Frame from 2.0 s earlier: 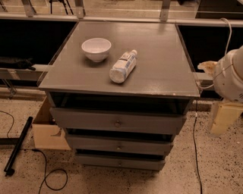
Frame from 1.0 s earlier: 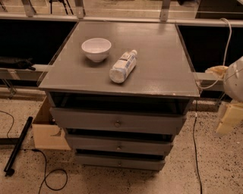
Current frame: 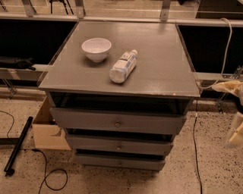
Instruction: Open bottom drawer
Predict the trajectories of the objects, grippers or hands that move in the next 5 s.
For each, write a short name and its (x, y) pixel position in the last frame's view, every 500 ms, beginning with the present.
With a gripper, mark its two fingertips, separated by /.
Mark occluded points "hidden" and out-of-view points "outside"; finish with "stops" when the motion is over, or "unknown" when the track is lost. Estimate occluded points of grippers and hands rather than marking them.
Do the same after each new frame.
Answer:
robot gripper: (212, 87)/(228, 147) (209, 89)/(225, 147) (206, 90)/(222, 148) (205, 95)/(222, 151) (210, 106)/(226, 161) (210, 113)/(227, 166) (210, 120)/(225, 169) (199, 135)/(218, 182) (189, 150)/(211, 192) (187, 154)/(211, 192) (185, 158)/(210, 192)

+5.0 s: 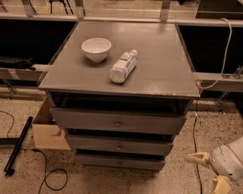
robot gripper: (185, 158)/(210, 192) (184, 161)/(209, 192) (184, 162)/(209, 192) (178, 158)/(199, 192) (173, 155)/(189, 192) (168, 151)/(181, 192) (164, 146)/(175, 191) (164, 148)/(174, 191) (164, 150)/(173, 191) (163, 155)/(172, 192) (161, 163)/(171, 192)

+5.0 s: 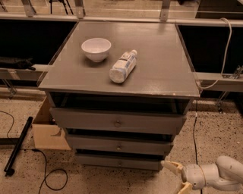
robot gripper: (161, 163)/(171, 192) (157, 161)/(168, 192) (149, 164)/(159, 192) (149, 164)/(159, 192) (148, 163)/(158, 192) (149, 161)/(157, 192) (149, 161)/(156, 192) (148, 162)/(154, 192) (148, 163)/(151, 192) (148, 164)/(149, 192) (148, 164)/(148, 192)

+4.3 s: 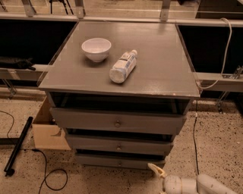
robot gripper: (148, 164)/(150, 192) (148, 164)/(148, 192) (149, 164)/(147, 192) (148, 165)/(144, 192) (138, 162)/(134, 192) (137, 165)/(131, 192) (136, 162)/(128, 192) (137, 158)/(128, 192) (137, 154)/(127, 192) (134, 153)/(124, 190) (133, 154)/(123, 190)

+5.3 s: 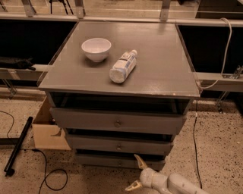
robot gripper: (134, 154)/(125, 190) (138, 154)/(128, 188) (139, 154)/(128, 186) (137, 153)/(127, 185) (136, 153)/(125, 185) (136, 156)/(125, 188) (134, 157)/(123, 189) (131, 157)/(121, 189) (130, 156)/(121, 188) (132, 155)/(123, 182) (134, 154)/(125, 177)

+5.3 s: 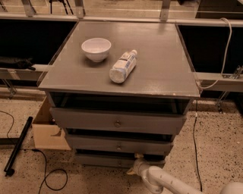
robot gripper: (136, 153)/(127, 173) (134, 154)/(127, 168) (130, 155)/(127, 163) (130, 155)/(127, 163) (130, 155)/(127, 163) (131, 155)/(127, 164) (135, 153)/(127, 170) (135, 153)/(127, 170) (133, 153)/(127, 165) (131, 153)/(127, 163) (133, 152)/(127, 163)

